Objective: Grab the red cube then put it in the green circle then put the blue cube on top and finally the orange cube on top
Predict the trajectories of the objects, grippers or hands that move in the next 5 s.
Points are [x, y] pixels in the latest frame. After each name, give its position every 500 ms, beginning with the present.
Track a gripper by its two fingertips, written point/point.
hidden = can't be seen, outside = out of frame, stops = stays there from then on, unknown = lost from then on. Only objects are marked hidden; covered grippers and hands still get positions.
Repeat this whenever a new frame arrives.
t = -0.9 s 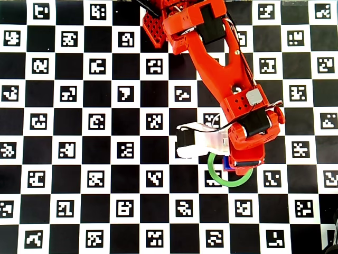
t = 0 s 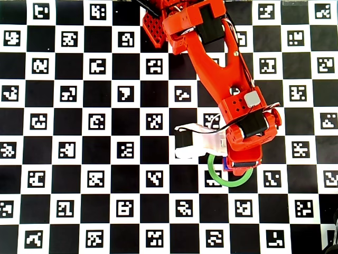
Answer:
red robot gripper: [236, 152]/[237, 169] [236, 152]/[237, 169] [234, 152]/[236, 179] [235, 151]/[237, 190] [237, 144]/[240, 183] [228, 120]/[234, 150] [189, 105]/[192, 112] [174, 113]/[178, 115] [171, 112]/[175, 113] [171, 108]/[175, 109] [170, 100]/[174, 100]

